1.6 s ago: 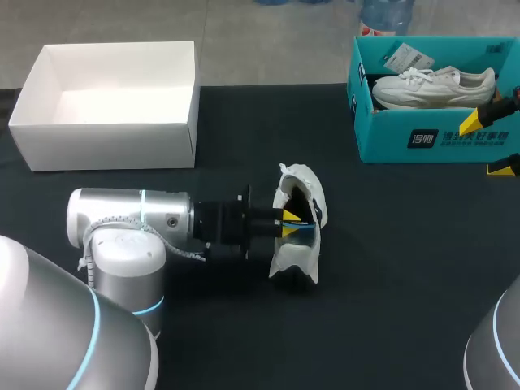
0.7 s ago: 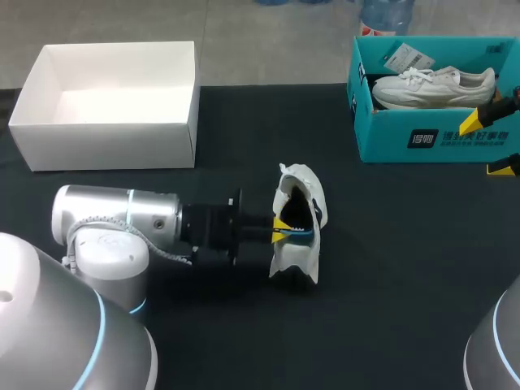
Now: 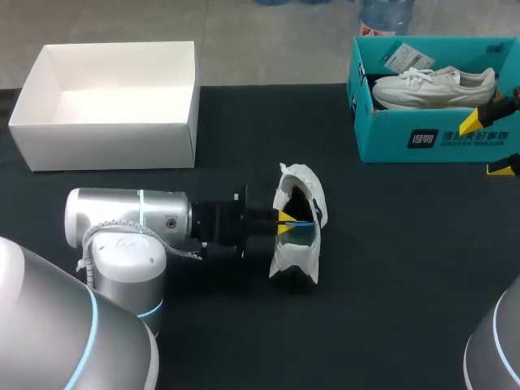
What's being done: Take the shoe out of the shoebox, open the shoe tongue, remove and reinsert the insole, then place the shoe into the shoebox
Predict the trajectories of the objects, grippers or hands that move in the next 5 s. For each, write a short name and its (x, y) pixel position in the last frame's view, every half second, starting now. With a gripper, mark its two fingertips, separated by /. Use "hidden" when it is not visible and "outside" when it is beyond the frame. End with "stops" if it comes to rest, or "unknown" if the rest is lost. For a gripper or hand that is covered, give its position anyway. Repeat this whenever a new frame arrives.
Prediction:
black and blue insole: (298, 217) (298, 219) (299, 221) (299, 223) (298, 228) stops
robot's left gripper: (294, 222)/(294, 224) (293, 218)/(292, 230) (292, 230)/(292, 231) (296, 228)/(296, 229) (294, 224)/(292, 235) (292, 223)/(291, 227) (287, 221)/(287, 221) (282, 216)/(281, 216) (283, 216)/(283, 217) (290, 219)/(289, 219) (291, 216)/(290, 216)

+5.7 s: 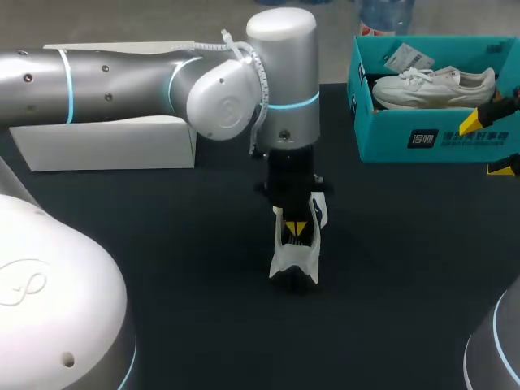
robot's left gripper: (298, 232)/(297, 232) (295, 246)/(294, 246) (295, 257)/(294, 257) (298, 251)/(297, 251) (299, 256)/(298, 256) (298, 245)/(297, 245) (292, 249)/(291, 249) (299, 227)/(298, 227) (300, 214)/(299, 214) (313, 215)/(286, 213) (320, 211)/(278, 209)

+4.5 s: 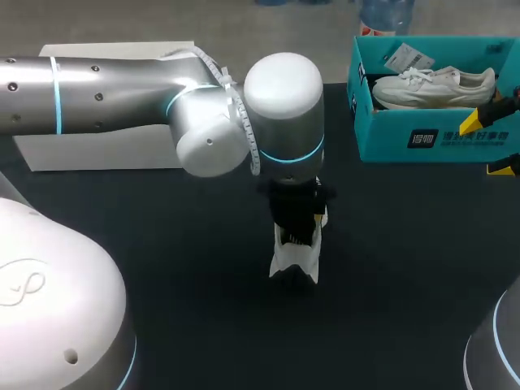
robot's left gripper: (313, 215)/(286, 213) (320, 211)/(278, 209) (322, 196)/(281, 195) (309, 168)/(289, 168) (292, 170)/(292, 170) (289, 192)/(289, 192) (297, 189)/(296, 189) (298, 207)/(298, 207) (297, 202)/(296, 202) (293, 200)/(293, 200) (287, 202)/(287, 203)

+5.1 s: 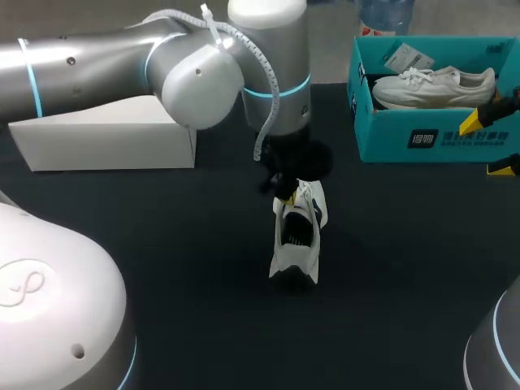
white sneaker with black logo: (298, 227) (298, 227) (298, 227) (298, 227) (298, 227) (298, 226) (298, 224) (298, 211) (299, 191) (299, 171) (296, 150)
robot's left gripper: (288, 203)/(288, 203) (287, 211)/(286, 212) (287, 232)/(287, 233) (294, 235)/(289, 264) (295, 239)/(291, 278) (297, 247)/(294, 285) (297, 258)/(296, 283) (295, 266)/(295, 272) (301, 247)/(301, 254) (296, 223)/(295, 230) (291, 201)/(290, 209)

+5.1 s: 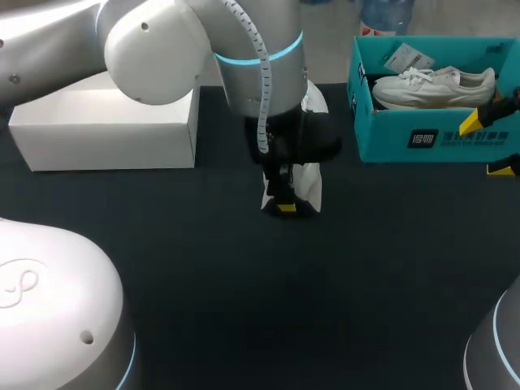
white sneaker with black logo: (295, 146) (288, 146) (258, 132) (218, 106) (179, 88) (142, 74) (103, 63) (72, 55) (59, 51) (65, 51) (79, 54)
robot's left gripper: (290, 201)/(289, 209) (284, 199)/(283, 206) (252, 181)/(251, 188) (206, 152)/(205, 158) (164, 131)/(162, 136) (123, 115)/(121, 121) (88, 102)/(86, 107) (52, 95)/(50, 100) (40, 86)/(38, 90) (42, 84)/(40, 89) (33, 83)/(28, 87)

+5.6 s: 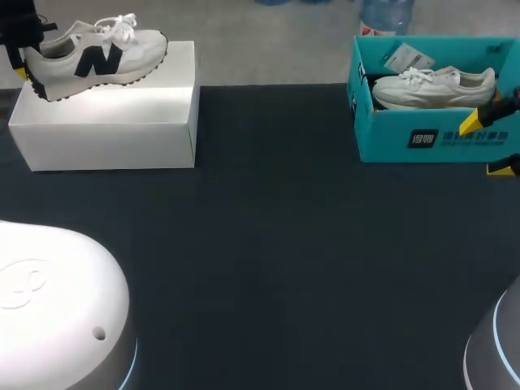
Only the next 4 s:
white sneaker with black logo: (95, 58) (96, 68) (100, 77) (104, 95) (107, 112) (109, 125) (109, 129) stops
robot's left gripper: (34, 77)/(27, 78) (28, 68)/(21, 67) (34, 73)/(26, 72) (41, 98)/(34, 98) (46, 119)/(39, 119) (53, 133)/(44, 132) (67, 117)/(31, 118) (62, 97)/(23, 102) (60, 86)/(19, 89)

